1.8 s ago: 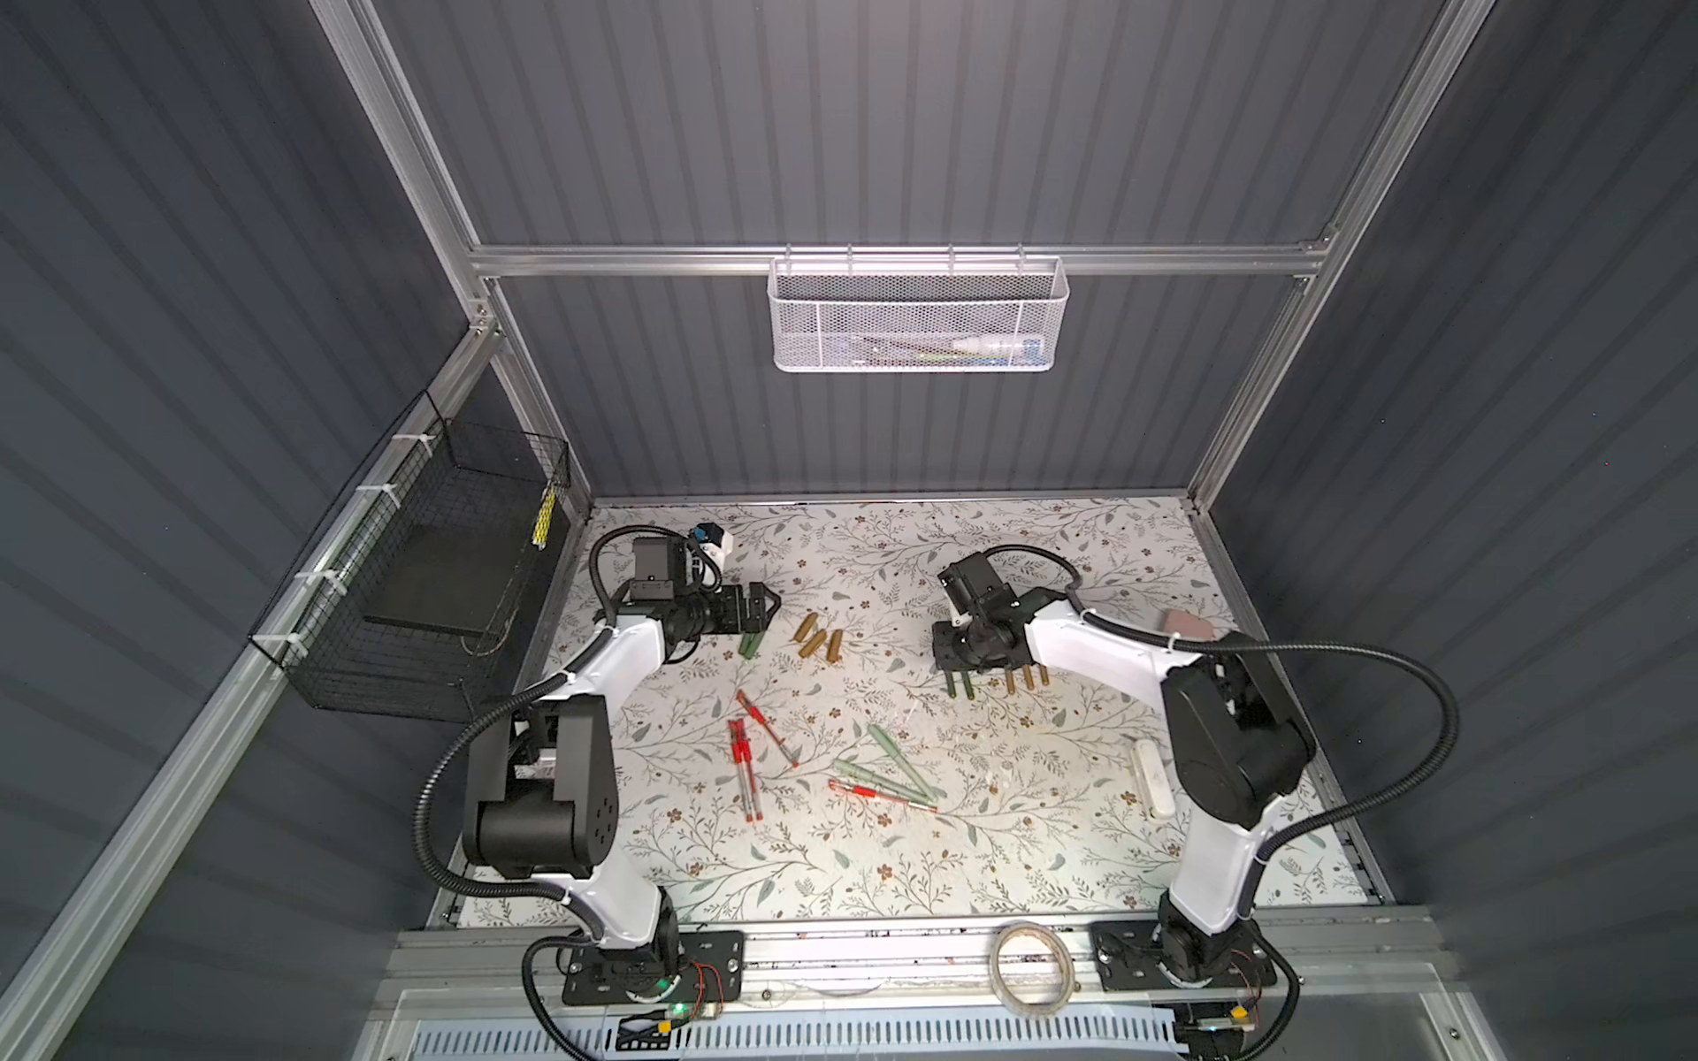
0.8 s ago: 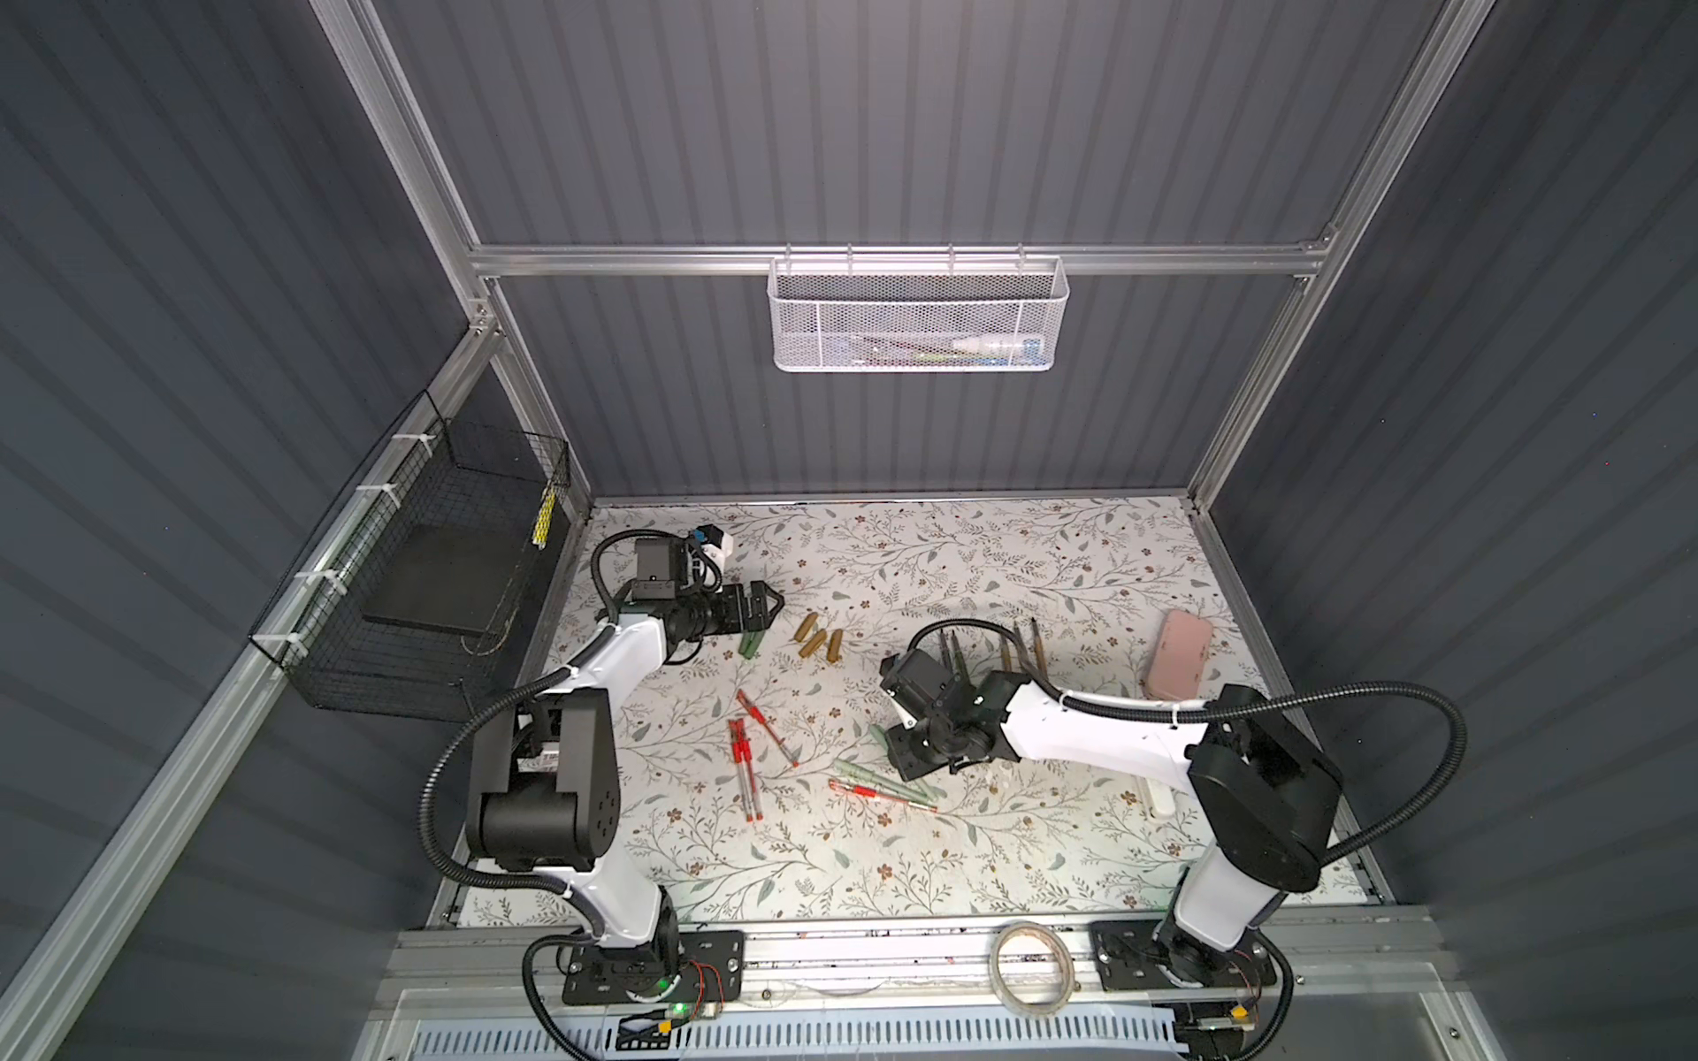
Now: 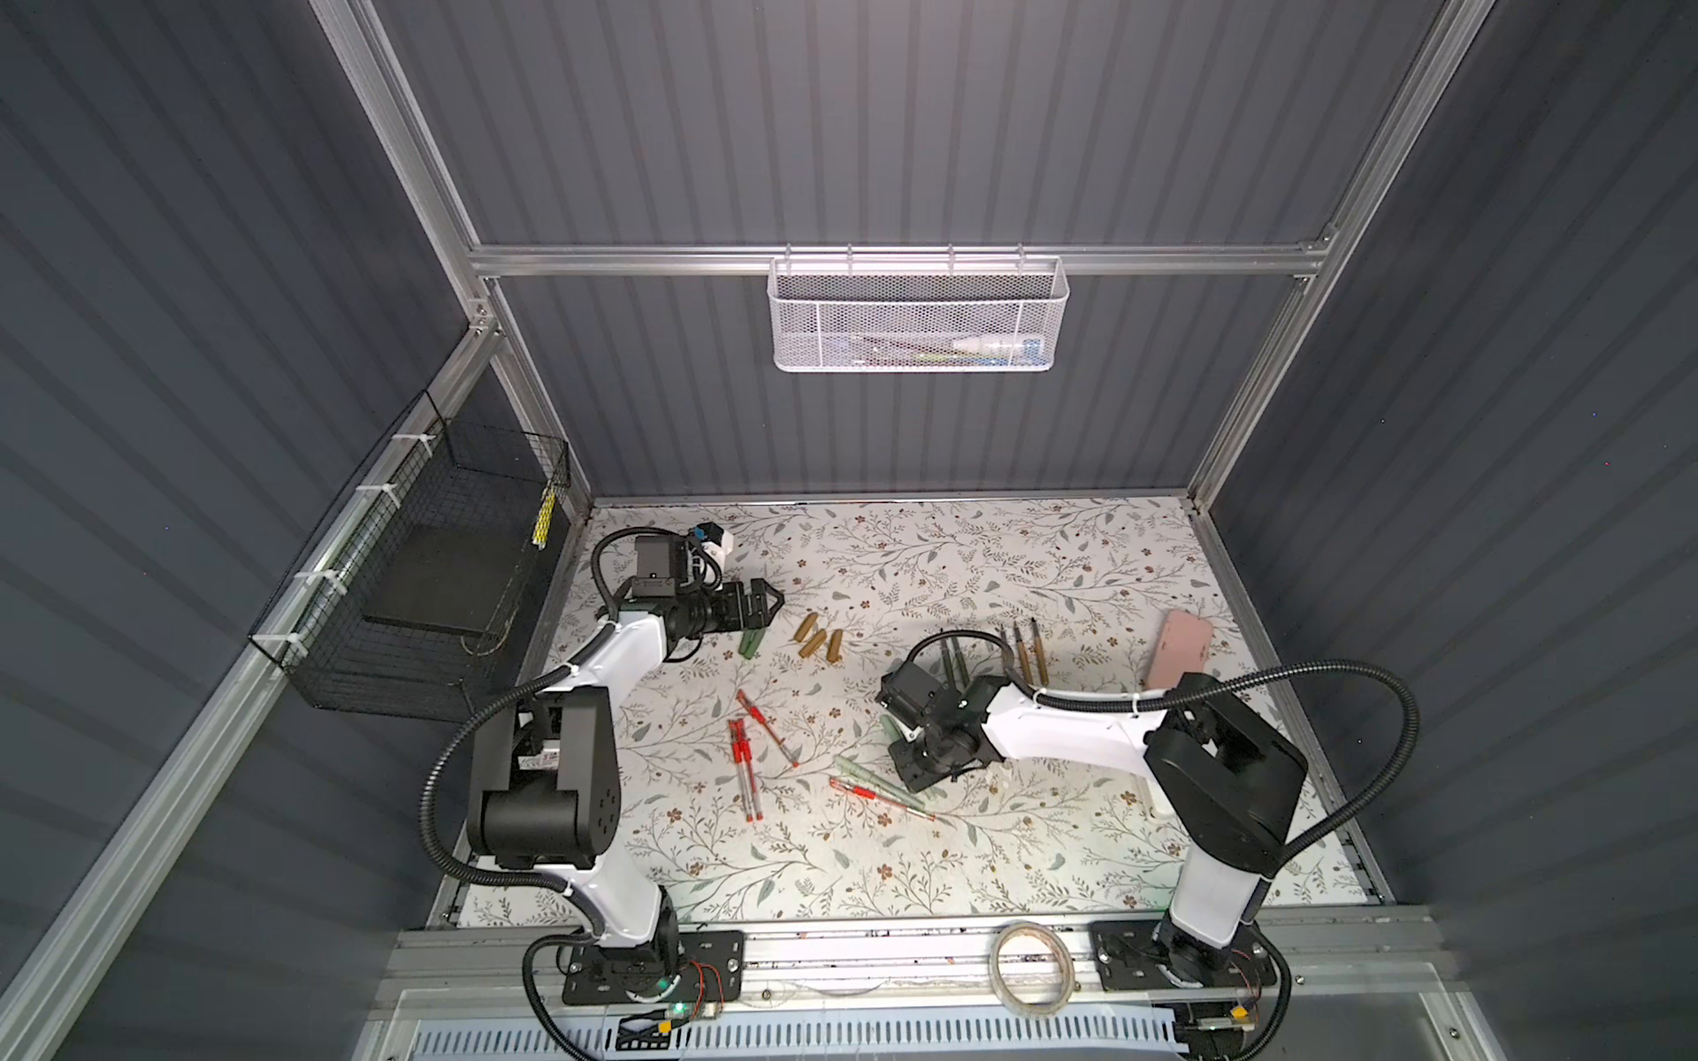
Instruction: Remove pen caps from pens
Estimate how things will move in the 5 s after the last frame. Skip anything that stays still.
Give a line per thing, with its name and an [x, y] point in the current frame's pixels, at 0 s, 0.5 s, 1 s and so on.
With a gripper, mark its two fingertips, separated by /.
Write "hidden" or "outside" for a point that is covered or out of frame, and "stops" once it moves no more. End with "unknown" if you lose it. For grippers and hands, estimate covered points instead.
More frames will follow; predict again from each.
light green pen: [907, 751] [901, 687] [894, 640] [884, 631] [878, 635] [876, 637] [874, 639] [886, 664] [917, 699] [939, 687] [947, 680]
light green pen cap: [886, 721] [886, 658] [884, 610] [876, 601] [871, 606] [868, 607] [866, 609] [845, 609] [777, 574] hidden hidden
robot's left gripper: [734, 605]/[784, 600] [766, 594]/[804, 584] [828, 592]/[846, 586] [864, 598]/[876, 593] [872, 600]/[875, 598] [871, 600]/[874, 598] [872, 598]/[875, 597] [846, 596]/[849, 594] [772, 556]/[777, 555] [719, 593]/[726, 594] [708, 628]/[715, 629]
robot's right gripper: [907, 763]/[912, 761] [920, 711]/[925, 709] [895, 648]/[899, 646] [878, 644]/[882, 643] [867, 644]/[872, 643] [859, 650]/[879, 644] [861, 646]/[865, 645] [876, 696]/[880, 695] [909, 726]/[914, 725] [930, 705]/[934, 704] [933, 707]/[938, 706]

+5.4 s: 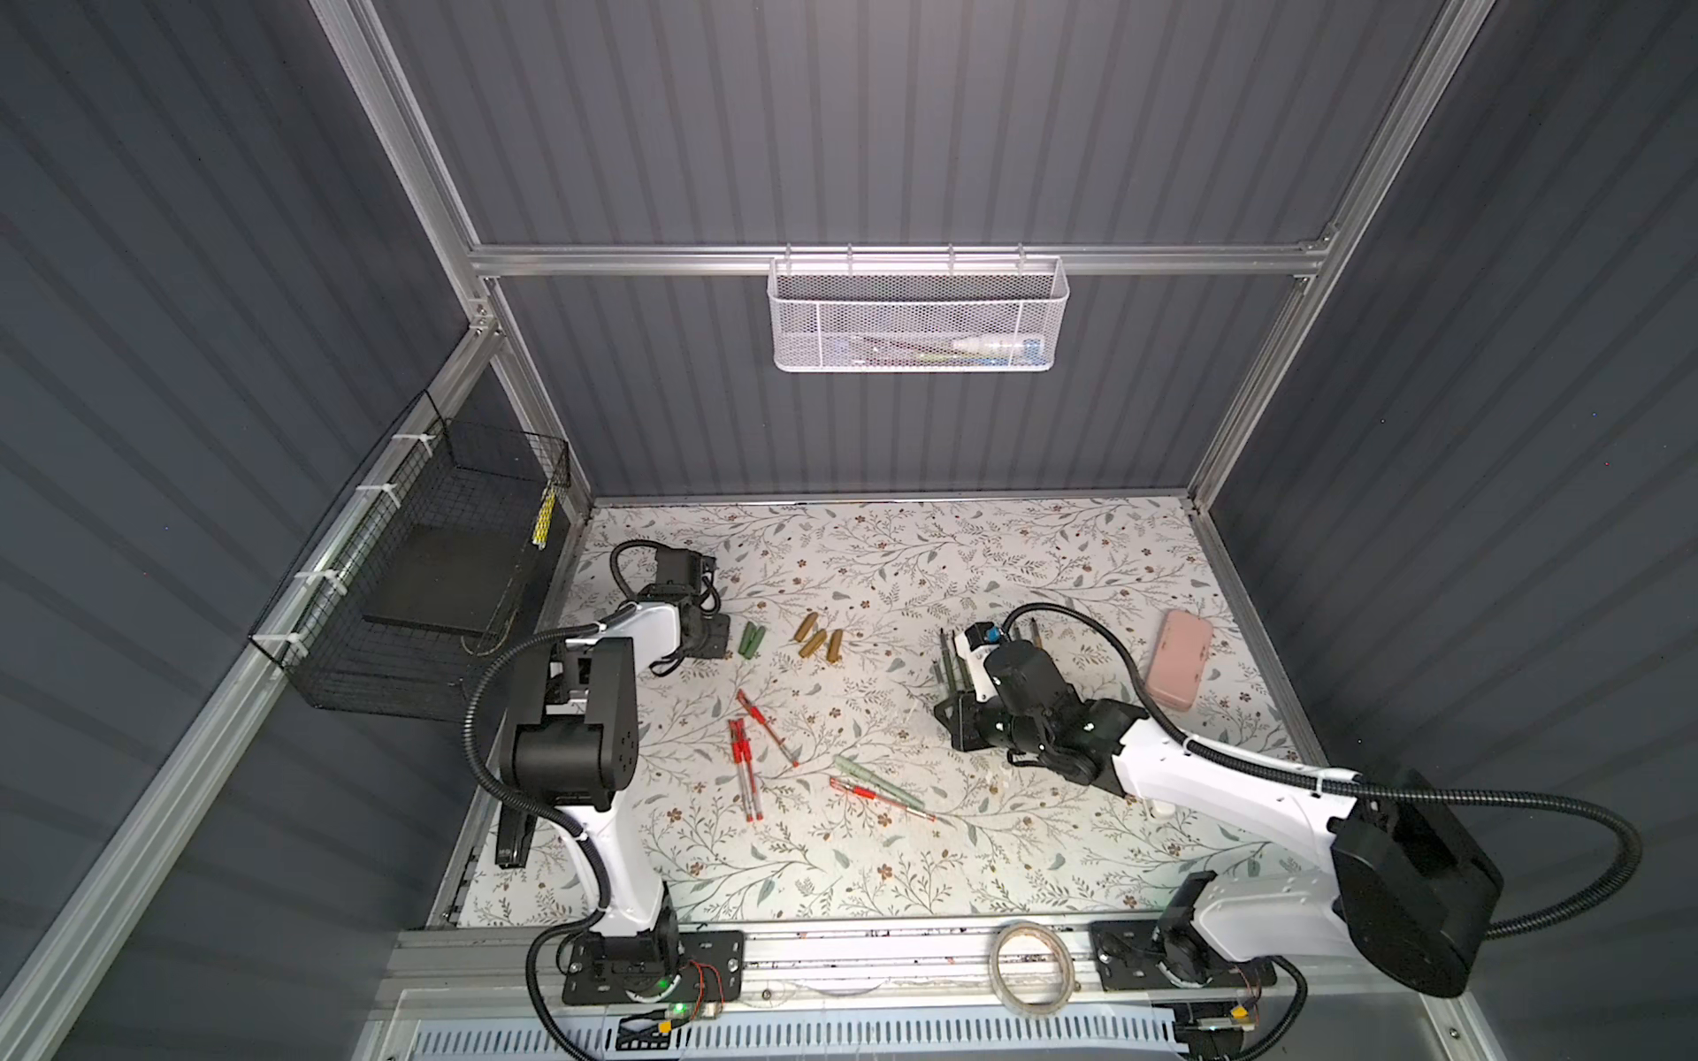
light green pen: [947, 682] [939, 676] [923, 645] [931, 660] [931, 660] [931, 660] [931, 660] [931, 660] [931, 660] [931, 660] hidden
light green pen: [886, 785] [886, 785] [886, 785] [886, 785] [886, 785] [886, 785] [886, 785] [886, 785] [886, 785] [888, 775] [885, 732]
light green pen cap: [849, 767] [849, 767] [849, 767] [849, 767] [849, 767] [849, 767] [849, 767] [849, 767] [851, 767] [858, 753] [863, 706]
robot's left gripper: [701, 639]/[711, 640] [686, 626]/[713, 627] [688, 603]/[741, 603] [696, 605]/[752, 602] [697, 606]/[752, 600] [695, 605]/[750, 598] [696, 605]/[751, 598] [693, 605]/[748, 597] [694, 603]/[748, 595] [695, 603]/[748, 595] [731, 590]/[771, 577]
robot's right gripper: [937, 707]/[942, 706] [933, 686]/[938, 685] [910, 644]/[916, 644] [908, 662]/[913, 661] [908, 661]/[918, 660] [908, 657]/[925, 655] [879, 721]/[899, 711] [875, 778]/[889, 764] [880, 789]/[892, 776] [887, 775]/[891, 770] [891, 734]/[895, 730]

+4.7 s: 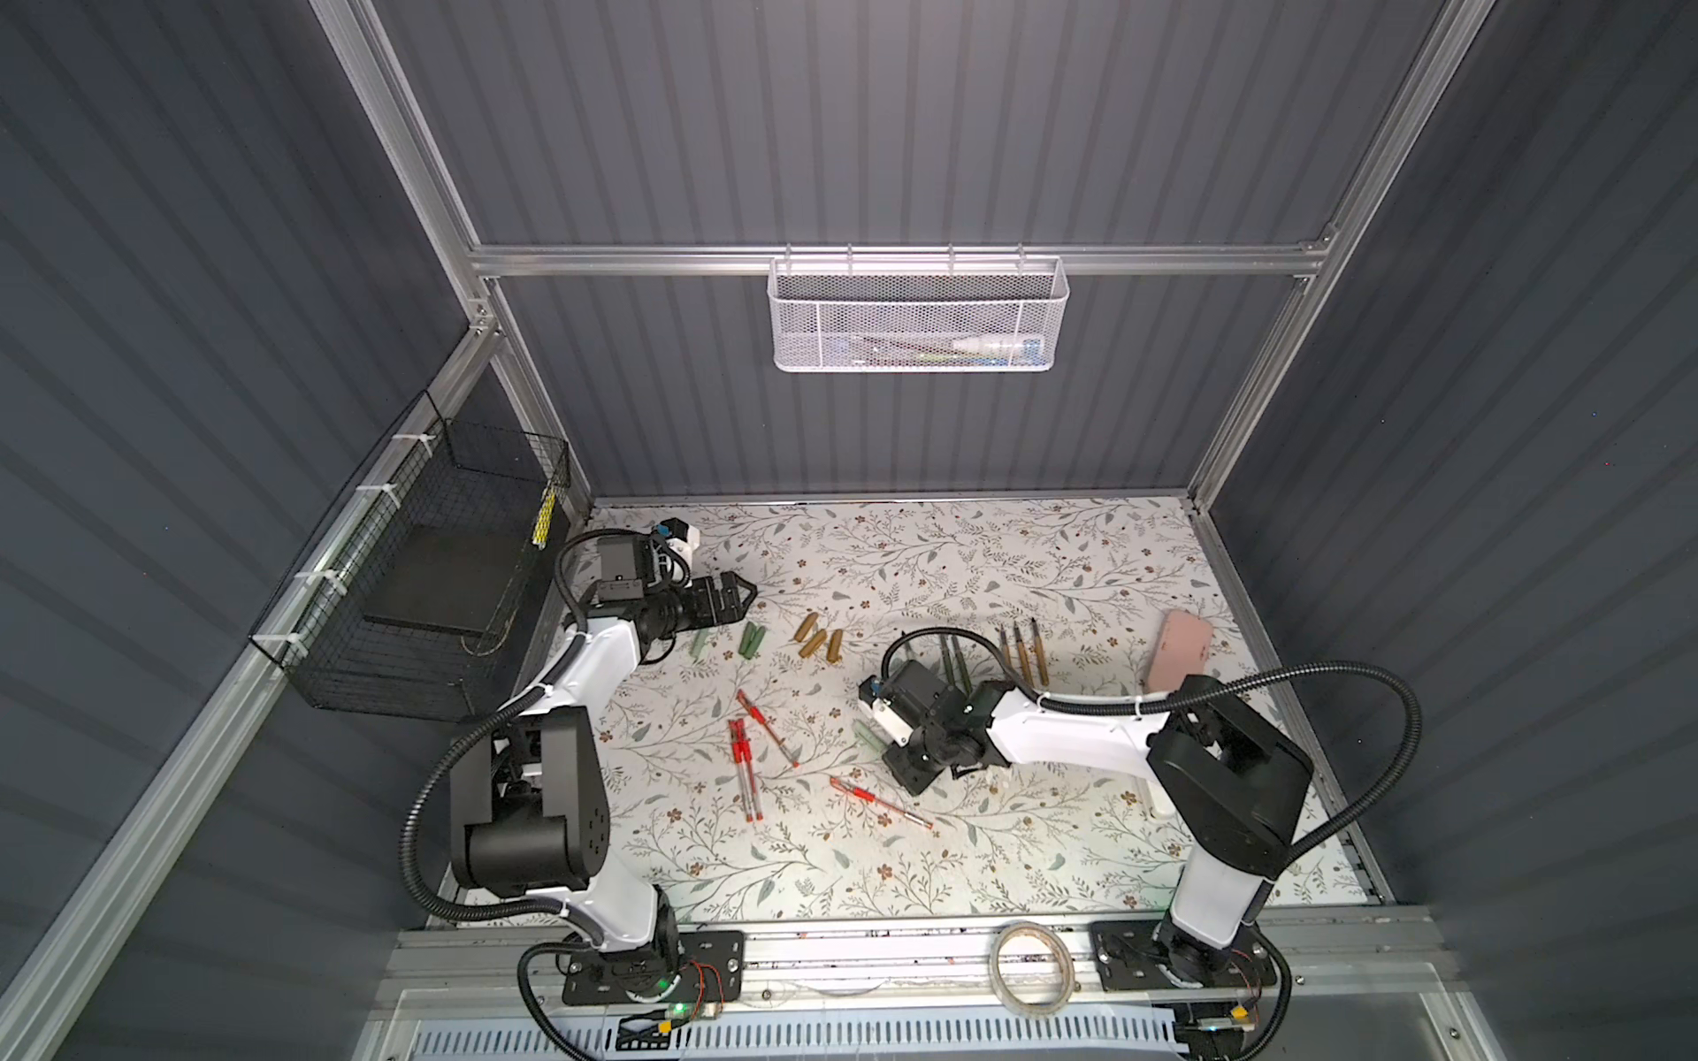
light green pen: [889, 767] [881, 702] [874, 654] [869, 651] [863, 646] [858, 638] [855, 632] [869, 673] [887, 718] [907, 683] [922, 679]
light green pen cap: [862, 743] [864, 674] [864, 623] [861, 619] [855, 614] [848, 609] [846, 605] [792, 572] [731, 537] hidden hidden
robot's left gripper: [705, 601]/[755, 591] [763, 597]/[795, 583] [833, 605]/[853, 599] [854, 615]/[865, 612] [861, 611]/[865, 610] [860, 612]/[864, 611] [860, 612]/[864, 611] [853, 616]/[856, 614] [738, 535]/[741, 532] [730, 602]/[738, 602] [716, 634]/[724, 634]
robot's right gripper: [892, 761]/[895, 757] [877, 692]/[882, 689] [870, 659]/[875, 657] [861, 653]/[866, 652] [854, 649]/[862, 646] [846, 643]/[860, 639] [842, 642]/[854, 638] [848, 647]/[852, 645] [879, 724]/[883, 722] [902, 685]/[907, 684] [924, 691]/[928, 690]

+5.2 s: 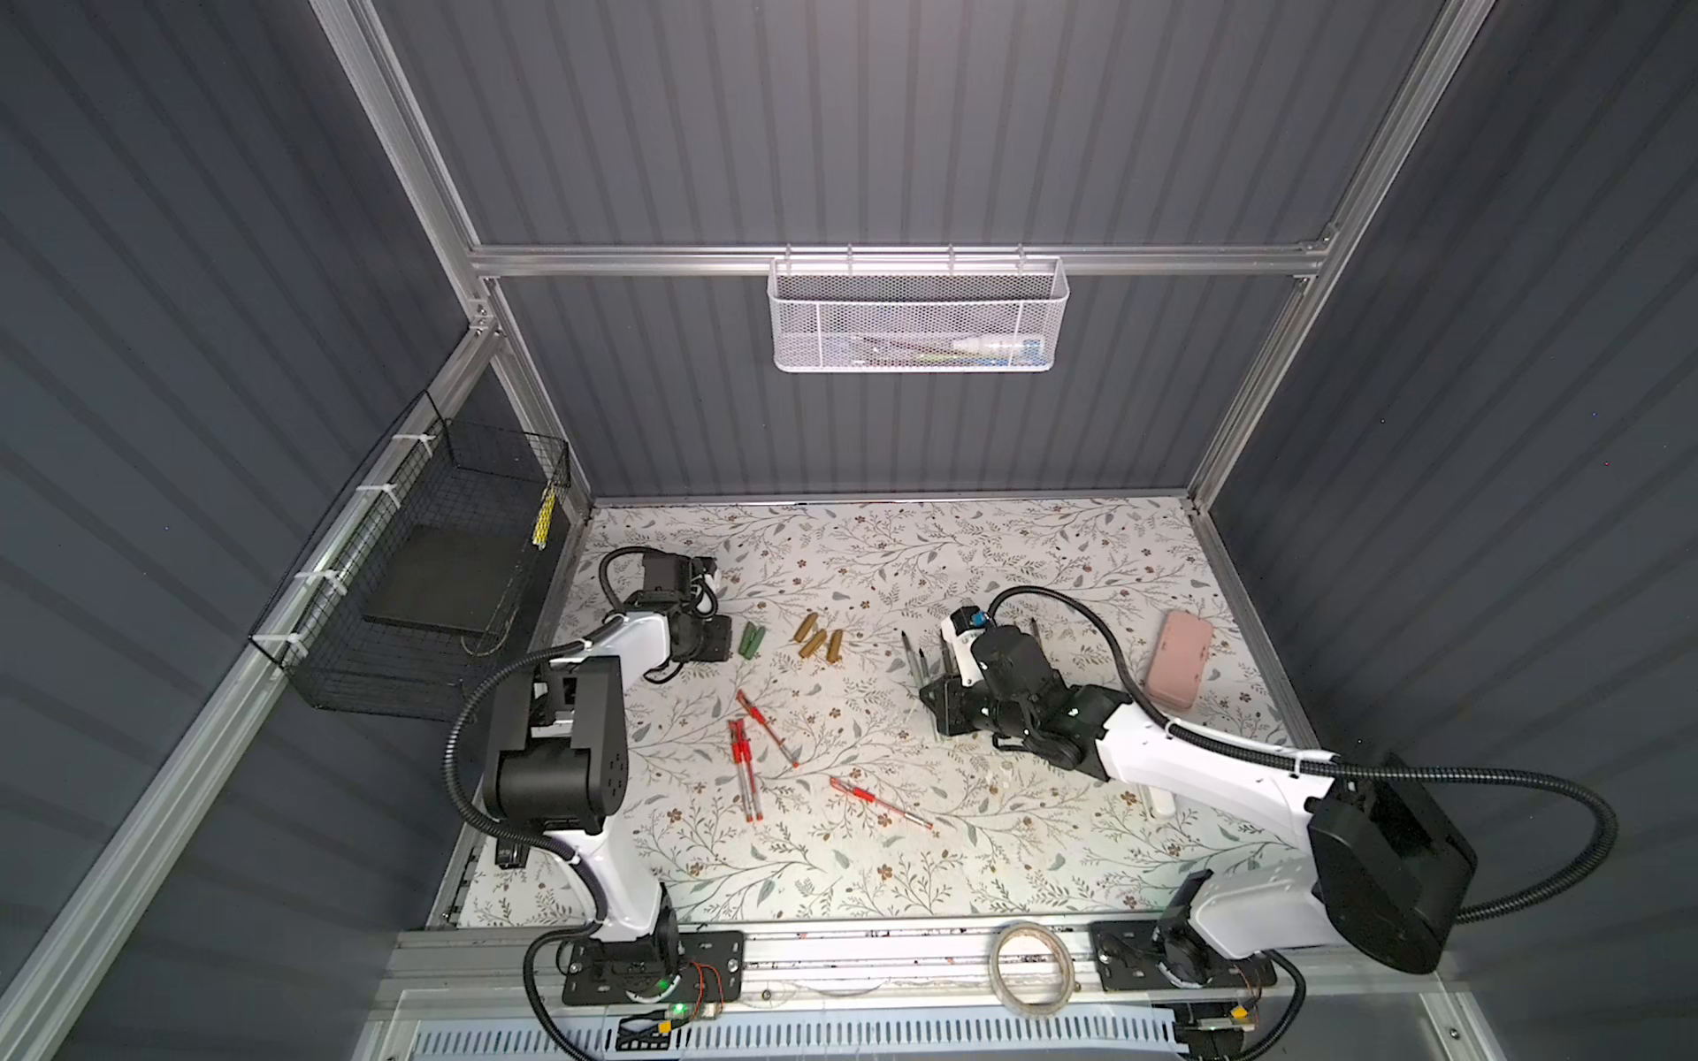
light green pen: [926, 682] [926, 680] [917, 665] [897, 645] [898, 654] stops
robot's left gripper: [717, 641]/[724, 641] [712, 650]/[726, 651] [696, 617]/[738, 619] [683, 598]/[741, 597] stops
robot's right gripper: [924, 690]/[928, 689] [925, 688]/[929, 687] [916, 673]/[921, 673] [890, 642]/[894, 642] [890, 657]/[895, 656] [891, 659]/[903, 657] [897, 652]/[913, 649] [900, 729]/[920, 720] [885, 789]/[902, 770] [882, 815]/[895, 795] [884, 798]/[887, 793]

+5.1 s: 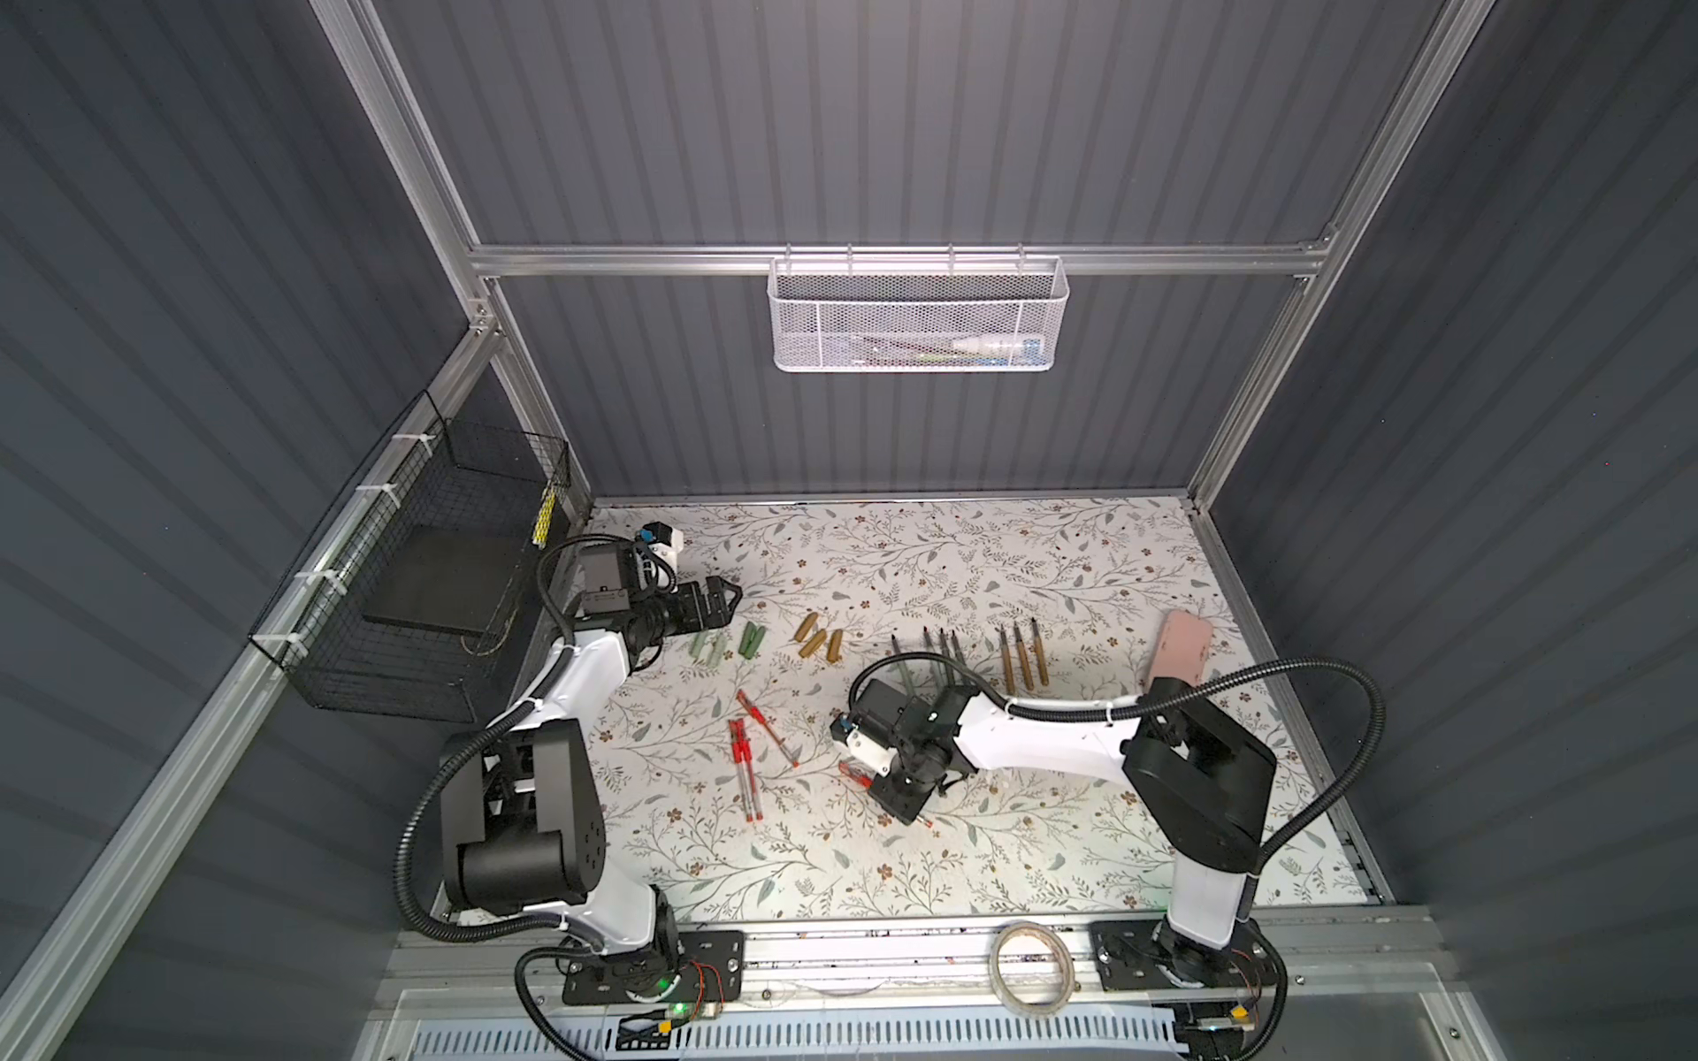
red pen: [883, 793] [921, 748] [923, 673] [906, 626] [891, 620] [888, 622] [887, 623] [908, 640] [972, 691] [1029, 744] [1040, 759]
red pen cap: [852, 775] [897, 721] [908, 640] [893, 589] [878, 587] [875, 590] [874, 591] [869, 600] [858, 624] [849, 694] [849, 719]
robot's left gripper: [688, 601]/[740, 593] [721, 535]/[767, 530] [810, 556]/[835, 548] [850, 567]/[868, 568] [878, 567]/[886, 569] [882, 568]/[883, 568] [883, 571]/[884, 571] [860, 561]/[862, 561] [816, 547]/[818, 546] [860, 690]/[863, 689] [851, 714]/[855, 714]
robot's right gripper: [886, 795]/[887, 793] [923, 754]/[925, 751] [928, 679]/[931, 678] [910, 636]/[913, 635] [888, 628]/[890, 627] [888, 629]/[890, 628] [874, 639]/[885, 633] [886, 680]/[889, 678] [956, 731]/[959, 730] [1016, 748]/[1020, 748] [1033, 762]/[1037, 762]

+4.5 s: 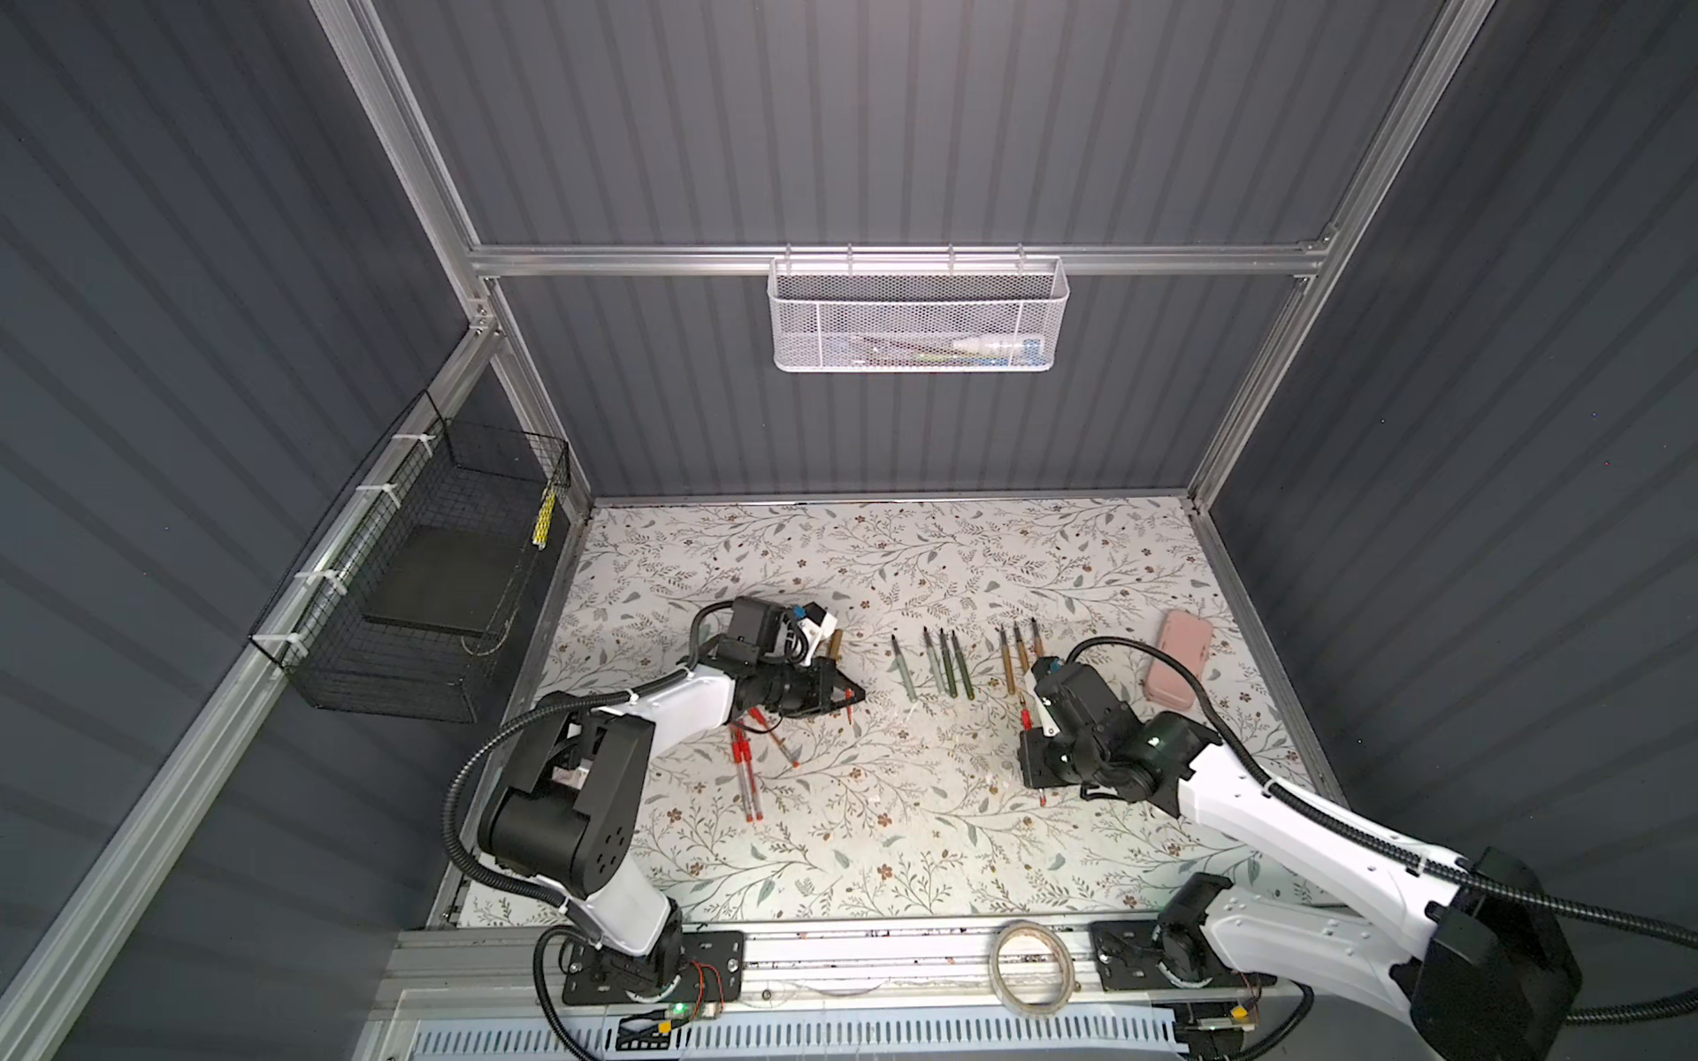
red pen cap: [849, 703] [849, 720] [870, 732] stops
red pen: [767, 727] [767, 727] [767, 727] [767, 727] [767, 727] [767, 727] [767, 727] [767, 727] [768, 727] [777, 709] [791, 679]
robot's left gripper: [858, 695]/[862, 694] [851, 715]/[855, 715] [844, 713]/[863, 711] [810, 684]/[842, 675] [758, 651]/[799, 634] [715, 640]/[756, 617] [675, 639]/[717, 608] [675, 640]/[716, 609] [675, 638]/[715, 607] [675, 638]/[716, 606] [713, 629]/[744, 600]
robot's right gripper: [1019, 750]/[1023, 749] [1034, 762]/[1038, 762] [1033, 767]/[1037, 767] [1023, 765]/[1040, 764] [1019, 741]/[1042, 741] [923, 703]/[945, 698] [799, 703]/[822, 693] [756, 710]/[776, 697] [756, 729]/[773, 716] [788, 731]/[791, 729] [815, 687]/[818, 685]

